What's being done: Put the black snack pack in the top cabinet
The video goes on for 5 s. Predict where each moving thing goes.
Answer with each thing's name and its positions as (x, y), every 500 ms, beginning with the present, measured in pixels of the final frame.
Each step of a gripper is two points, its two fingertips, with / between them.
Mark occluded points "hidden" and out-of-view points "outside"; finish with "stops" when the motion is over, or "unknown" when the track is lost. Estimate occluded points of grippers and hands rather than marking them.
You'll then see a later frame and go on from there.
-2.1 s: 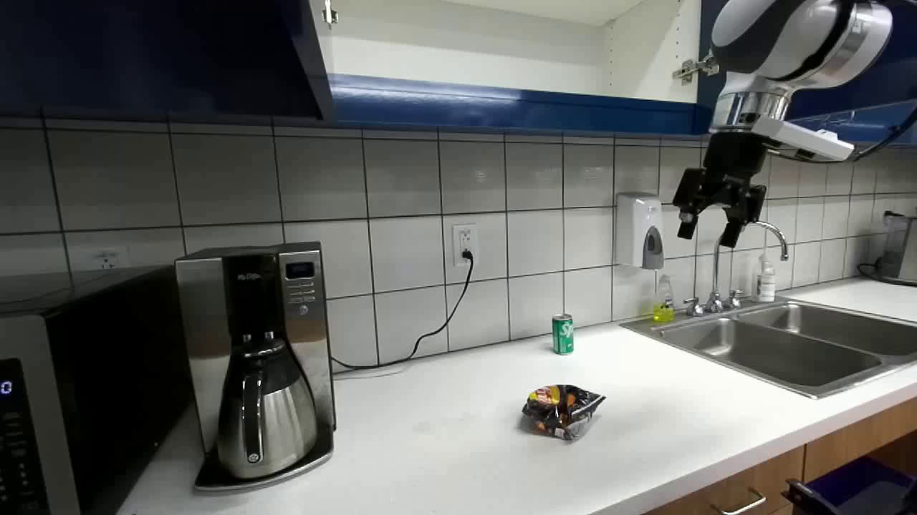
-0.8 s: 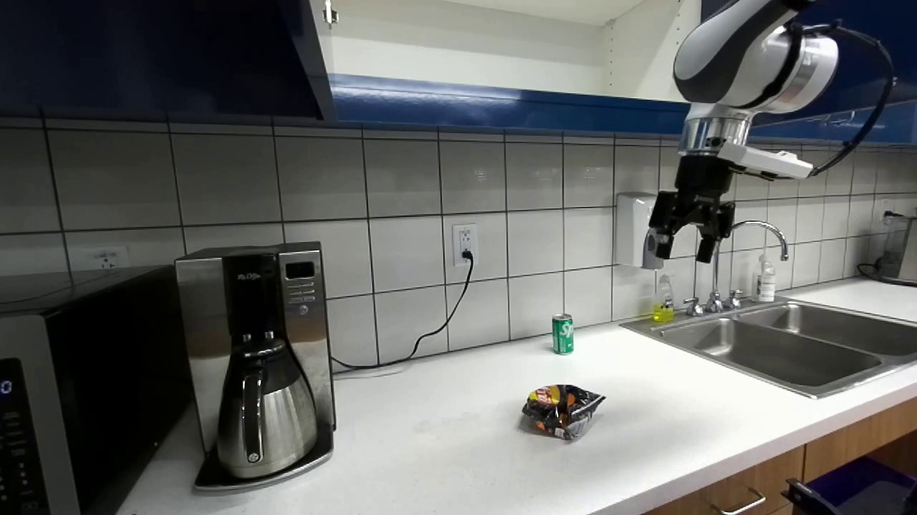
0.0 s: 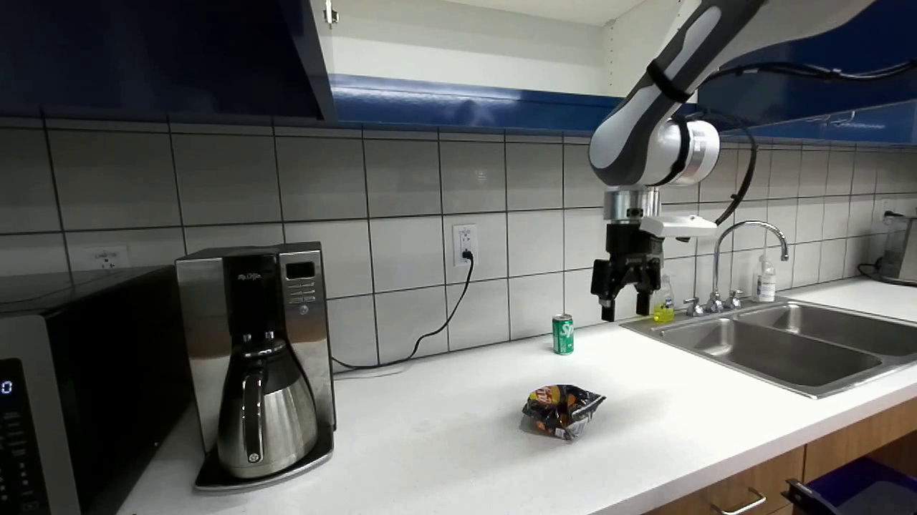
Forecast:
gripper: (641, 314)/(611, 320) (630, 347)/(604, 356) (616, 363)/(596, 374) (608, 373)/(595, 386) (600, 371)/(592, 385) (582, 370)/(575, 385) (574, 369)/(568, 384) (574, 370)/(567, 385) (572, 375)/(565, 391) (572, 379)/(565, 395) (573, 388)/(568, 402)

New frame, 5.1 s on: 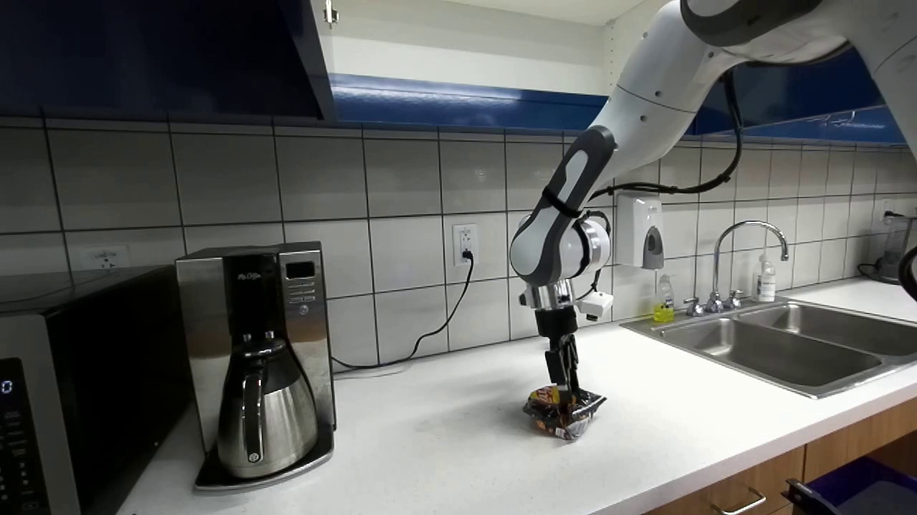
black snack pack: (563, 412) (568, 413) (566, 414) (562, 411) (557, 397) (562, 383) (575, 362) (577, 304) (576, 245) (575, 194) (573, 137)
gripper: (573, 389)/(568, 402) (571, 398)/(570, 401) (570, 400)/(570, 400) (565, 398)/(565, 399) (558, 381)/(558, 381) (566, 372)/(565, 372) (582, 354)/(582, 354) (586, 295)/(585, 295) (583, 233)/(582, 233) (586, 186)/(585, 187) (590, 130)/(590, 130)

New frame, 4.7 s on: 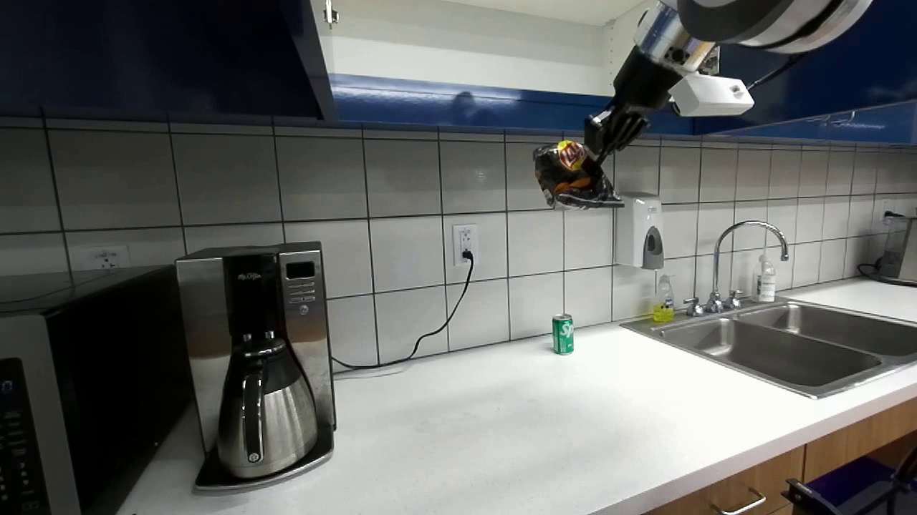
black snack pack: (575, 177) (573, 117) (566, 73) (549, 63) (531, 62) (518, 67) (507, 78) stops
gripper: (587, 169)/(587, 170) (590, 108)/(590, 108) (581, 60)/(581, 60) (561, 57)/(561, 57) (544, 55)/(543, 55) (529, 62)/(529, 62) (519, 74)/(517, 73) (528, 69)/(506, 66) (538, 62)/(504, 56) (550, 59)/(514, 50) (579, 54)/(541, 42)

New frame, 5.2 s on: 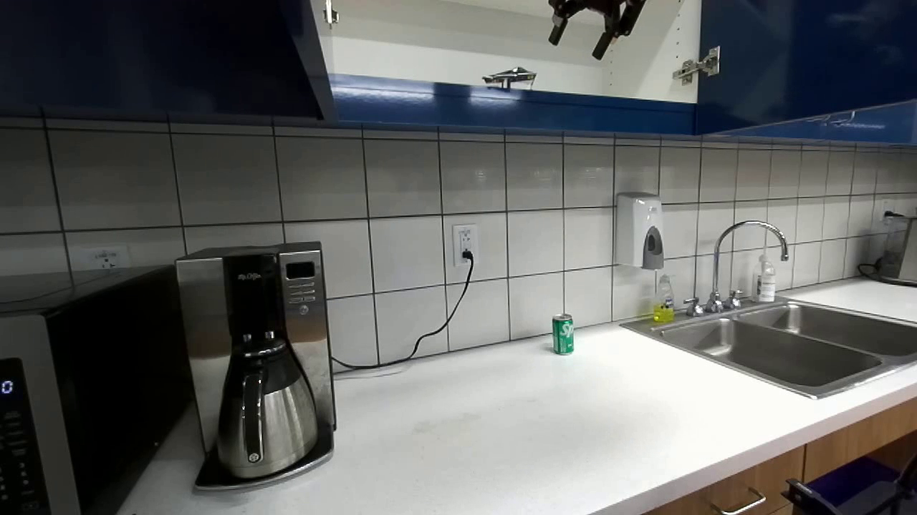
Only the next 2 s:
gripper: (594, 57)/(555, 45) (615, 92)/(576, 83) (619, 168)/(582, 165) (628, 244)/(594, 247) (646, 305)/(613, 311)

